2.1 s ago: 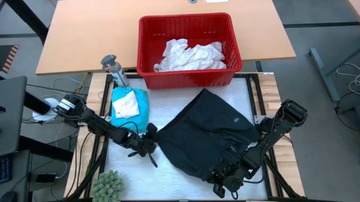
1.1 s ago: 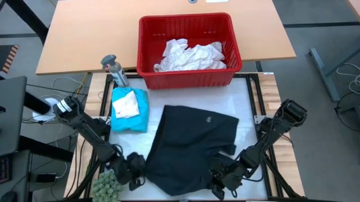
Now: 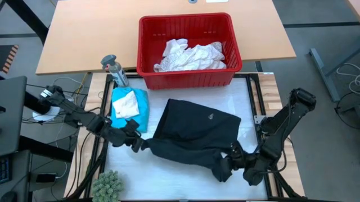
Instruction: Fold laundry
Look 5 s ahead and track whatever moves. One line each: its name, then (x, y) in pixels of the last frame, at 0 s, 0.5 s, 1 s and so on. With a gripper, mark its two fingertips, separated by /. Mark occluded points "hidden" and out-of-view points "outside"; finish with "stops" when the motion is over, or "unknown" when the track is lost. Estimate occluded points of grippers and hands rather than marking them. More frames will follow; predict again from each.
black shorts: (196, 137) (199, 134) (195, 137) (195, 137) (195, 137) (194, 134) (192, 130) (191, 125) (193, 124) (194, 123) (194, 121)
robot's left gripper: (148, 142)/(148, 142) (157, 132)/(157, 132) (149, 148)/(149, 148) (150, 154)/(150, 154) (157, 138)/(157, 138) (153, 128)/(153, 128) (154, 118)/(154, 118) (153, 110)/(153, 110) (158, 109)/(158, 109) (161, 102)/(161, 102) (160, 100)/(164, 101)
robot's right gripper: (215, 162)/(216, 162) (220, 154)/(221, 154) (220, 149)/(220, 149) (228, 148)/(228, 148) (228, 133)/(228, 132) (225, 122)/(226, 122) (226, 118)/(227, 118) (225, 112)/(226, 112) (228, 112)/(228, 111) (226, 112)/(227, 112) (225, 110)/(231, 107)

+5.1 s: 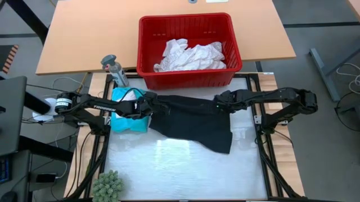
robot's left gripper: (160, 100)/(164, 101) (158, 94)/(165, 97) (170, 96)/(171, 100) (170, 114)/(170, 114) (164, 99)/(164, 99) (173, 100)/(173, 100) (164, 100)/(164, 100) (161, 106)/(161, 106) (162, 108)/(162, 108) (167, 107)/(167, 107) (170, 108)/(170, 108)
robot's right gripper: (225, 109)/(232, 106) (225, 108)/(232, 105) (213, 106)/(217, 104) (212, 108)/(212, 108) (212, 109)/(212, 109) (212, 110)/(212, 110) (214, 109)/(214, 109) (223, 112)/(223, 112) (228, 107)/(228, 107) (208, 115)/(208, 114) (200, 123)/(200, 116)

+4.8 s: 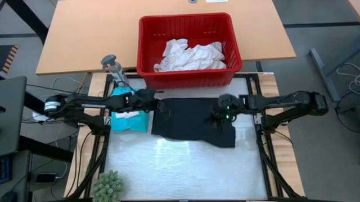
black shorts: (194, 121) (194, 121) (194, 121) (193, 122) (192, 122) (188, 125) (185, 131) (182, 131) stops
robot's left gripper: (166, 103)/(166, 103) (169, 119)/(169, 119) (165, 121)/(165, 121) (164, 125)/(164, 125) (166, 150)/(166, 150) (172, 147)/(172, 147) (178, 146)/(178, 146) (170, 144)/(170, 144) (179, 149)/(180, 152) (171, 138)/(171, 146) (171, 142)/(169, 150)
robot's right gripper: (203, 125)/(203, 122) (199, 114)/(199, 105) (197, 106)/(197, 99) (197, 109)/(197, 102) (196, 111)/(197, 110) (195, 115)/(196, 114) (191, 120)/(192, 119) (189, 117)/(190, 116) stops

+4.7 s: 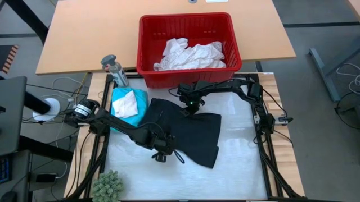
black shorts: (182, 130) (181, 132) (181, 134) (182, 127) (183, 121) (181, 116) (179, 111) (178, 106) (177, 108) (178, 112) (176, 105)
robot's left gripper: (172, 139)/(171, 147) (171, 139)/(169, 146) (165, 140)/(165, 141) (161, 136)/(161, 136) (161, 123)/(161, 123) (160, 99)/(160, 99) (157, 99)/(157, 99) (159, 101)/(159, 101) (161, 84)/(161, 84) (171, 109)/(171, 109) (166, 100)/(166, 100)
robot's right gripper: (187, 118)/(189, 117) (186, 118)/(188, 117) (190, 120)/(191, 118) (191, 122)/(192, 121) (193, 106)/(193, 105) (188, 85)/(188, 84) (189, 96)/(189, 95) (188, 90)/(188, 89) (182, 85)/(183, 84) (188, 104)/(189, 103) (191, 93)/(192, 92)

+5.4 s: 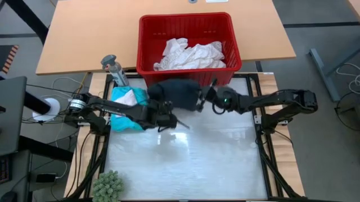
black shorts: (174, 94) (178, 118) (179, 124) (176, 88) (178, 120) (176, 114) (171, 107) (173, 135) (177, 147) (177, 151) (178, 154)
robot's left gripper: (160, 86)/(160, 86) (169, 122)/(169, 122) (169, 123)/(169, 123) (151, 83)/(151, 83) (164, 120)/(164, 120) (159, 96)/(159, 96) (154, 105)/(154, 105) (163, 153)/(163, 153) (160, 163)/(160, 163) (164, 168)/(164, 173) (159, 166)/(159, 172)
robot's right gripper: (192, 89)/(192, 88) (193, 118)/(194, 117) (194, 119)/(195, 118) (193, 84)/(193, 83) (195, 119)/(195, 118) (191, 95)/(192, 94) (187, 109)/(187, 108) (192, 152)/(192, 151) (196, 160)/(196, 159) (198, 171)/(197, 161) (205, 173)/(205, 162)

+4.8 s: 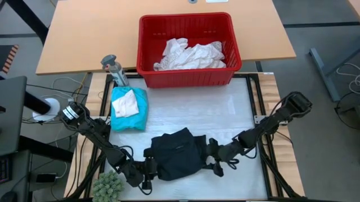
black shorts: (178, 154) (178, 154) (178, 154) (178, 153) (178, 152) (178, 150) (177, 148) (177, 148) stops
robot's left gripper: (163, 167)/(162, 173) (159, 170)/(159, 175) (160, 167)/(160, 173) (160, 166)/(160, 172) (160, 168)/(160, 174) (164, 179)/(161, 185) (174, 172)/(168, 181) (173, 165)/(169, 175) (172, 163)/(169, 173) (171, 163)/(168, 173) (165, 156)/(165, 163)
robot's right gripper: (202, 169)/(201, 157) (207, 177)/(205, 166) (195, 174)/(190, 161) (194, 175)/(190, 163) (201, 166)/(198, 156) (199, 165)/(196, 155) (193, 165)/(192, 155) (192, 165)/(191, 155) (192, 165)/(191, 155) (189, 166)/(188, 156) (191, 165)/(190, 160)

